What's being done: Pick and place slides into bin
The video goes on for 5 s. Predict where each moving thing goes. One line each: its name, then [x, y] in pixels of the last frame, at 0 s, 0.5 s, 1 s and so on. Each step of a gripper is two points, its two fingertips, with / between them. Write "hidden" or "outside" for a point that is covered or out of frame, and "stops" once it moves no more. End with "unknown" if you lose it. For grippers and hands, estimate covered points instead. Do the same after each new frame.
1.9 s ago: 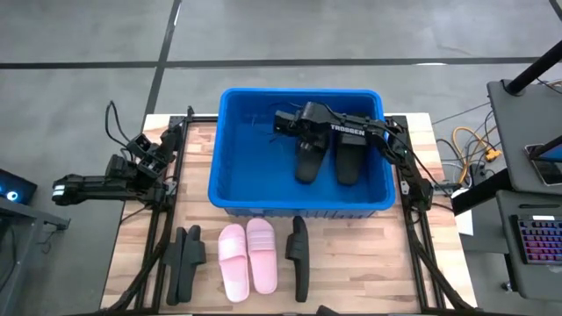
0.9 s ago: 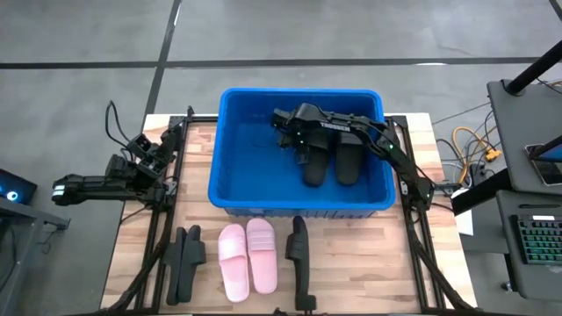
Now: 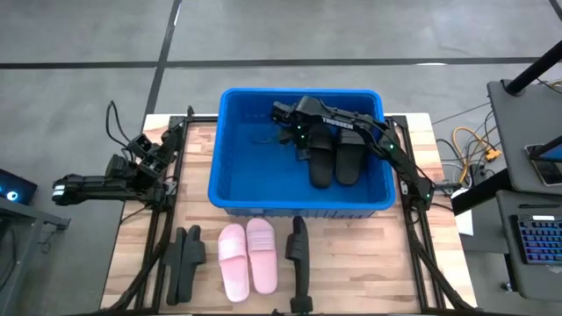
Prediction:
black slide sandal: [299, 258] [299, 258] [299, 258] [299, 258] [299, 258] [303, 259] [307, 257] [303, 261] [301, 237] [302, 190] [304, 144]
robot's right gripper: [298, 146]/[298, 146] [275, 163]/[275, 155] [273, 222]/[273, 208] [275, 276]/[274, 257] [288, 264]/[285, 250] [291, 260]/[287, 247] [299, 251]/[297, 245] [301, 247]/[301, 246] [290, 203]/[290, 203] [299, 131]/[299, 131] [302, 119]/[302, 119]

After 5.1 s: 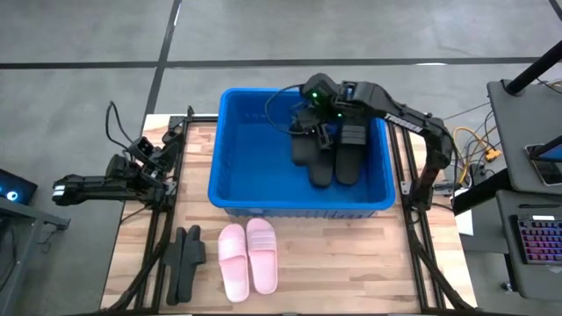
black slide sandal: [305, 134] [315, 133] [322, 139] [323, 140] stops
robot's left gripper: [182, 135]/[177, 144] [182, 135]/[177, 144] [182, 134]/[177, 143] [183, 134]/[178, 143] [183, 134]/[178, 143] [183, 133]/[178, 141] [182, 136]/[177, 144] [185, 161]/[174, 170] [226, 205]/[214, 211] [268, 217]/[262, 225] [260, 243]/[259, 253]
robot's right gripper: [301, 120]/[301, 120] [313, 117]/[313, 117] [316, 129]/[316, 129] [321, 133]/[321, 132] [325, 137]/[323, 131] [325, 123]/[328, 113] [299, 136]/[295, 127] [287, 157]/[289, 150] [298, 164]/[300, 158] [347, 139]/[351, 131] [365, 140]/[368, 132]

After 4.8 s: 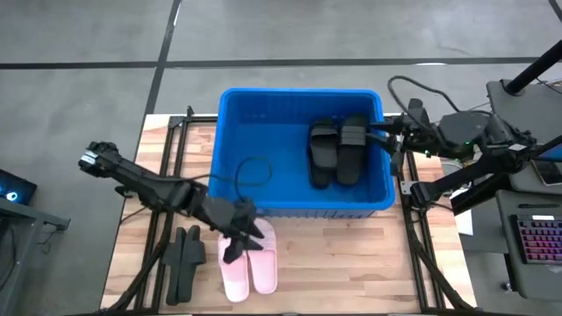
pink slide sandal: [234, 262] [234, 262] [234, 262] [238, 264] [238, 263] [239, 262] [238, 262] [232, 273] [262, 232] [292, 167] [290, 140]
robot's left gripper: [265, 239]/[263, 248] [248, 263]/[248, 274] [230, 259]/[232, 269] [237, 261]/[239, 271] [236, 268]/[238, 278] [240, 258]/[243, 268] [239, 251]/[242, 260] [236, 264]/[236, 264] [264, 207]/[264, 208] [287, 141]/[287, 141] [289, 119]/[289, 119]
robot's right gripper: [366, 135]/[370, 127] [358, 149]/[361, 141] [357, 151]/[360, 144] [360, 150]/[363, 142] [360, 150]/[363, 142] [359, 151]/[363, 143] [359, 151]/[363, 143] [360, 151]/[363, 143] [359, 151]/[363, 143] [363, 145]/[367, 138] [375, 131]/[379, 125]

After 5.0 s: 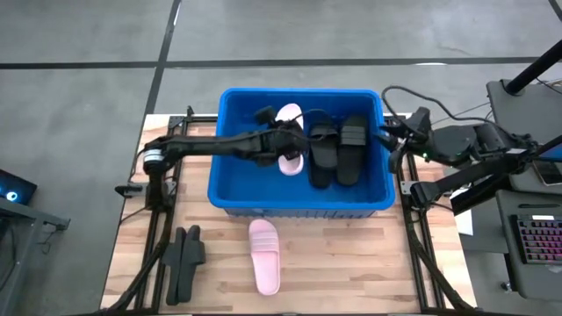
robot's left gripper: [288, 118]/[288, 118] [291, 120]/[291, 120] [297, 122]/[297, 122] [298, 119]/[298, 120] [300, 121]/[304, 131] [299, 124]/[302, 139] [308, 119]/[312, 134] [303, 123]/[307, 137] [299, 122]/[304, 138] [292, 169]/[292, 185] [277, 240]/[281, 259]
robot's right gripper: [373, 134]/[378, 127] [384, 118]/[390, 113] [383, 117]/[389, 112] [383, 117]/[389, 111] [383, 117]/[388, 111] [383, 117]/[388, 111] [381, 119]/[387, 113] [381, 118]/[387, 113] [382, 119]/[387, 113] [381, 119]/[387, 112] [380, 123]/[386, 117]

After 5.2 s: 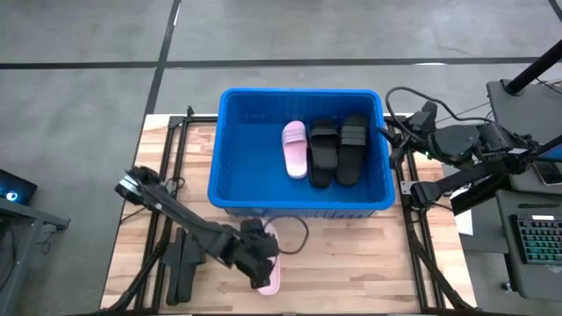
pink slide sandal: [265, 256] [263, 262] [261, 267] [268, 257] [286, 201] [294, 146] [297, 139] stops
robot's left gripper: [275, 248]/[278, 268] [271, 243]/[274, 261] [268, 242]/[269, 249] [275, 261]/[275, 261] [281, 163]/[281, 163] [288, 119]/[288, 119] [297, 118]/[297, 118] [299, 115]/[299, 115] [300, 119]/[300, 119] [302, 122]/[303, 123] [305, 120]/[308, 135]
robot's right gripper: [378, 127]/[383, 120] [379, 129]/[385, 122] [379, 129]/[384, 122] [378, 131]/[383, 124] [377, 133]/[382, 126] [382, 129]/[387, 122] [389, 125]/[394, 118] [395, 123]/[400, 116] stops

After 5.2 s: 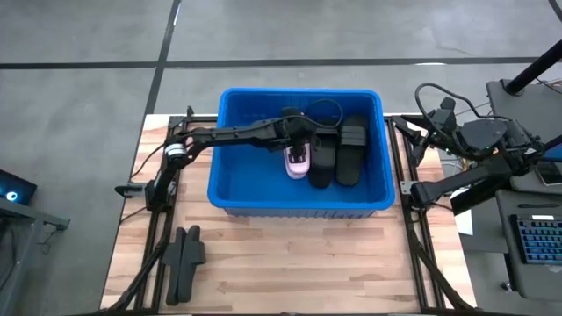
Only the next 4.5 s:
robot's left gripper: [305, 119]/[308, 137] [301, 132]/[302, 154] [277, 186]/[279, 207] [230, 251]/[231, 275] [226, 268]/[223, 292] [221, 261]/[216, 283] [218, 261]/[208, 281] [212, 255]/[201, 274] [211, 245]/[201, 262] [218, 255]/[213, 263]
robot's right gripper: [395, 125]/[399, 118] [395, 125]/[399, 118] [394, 125]/[399, 118] [388, 131]/[393, 125] [380, 139]/[385, 133] [376, 146]/[381, 140] stops

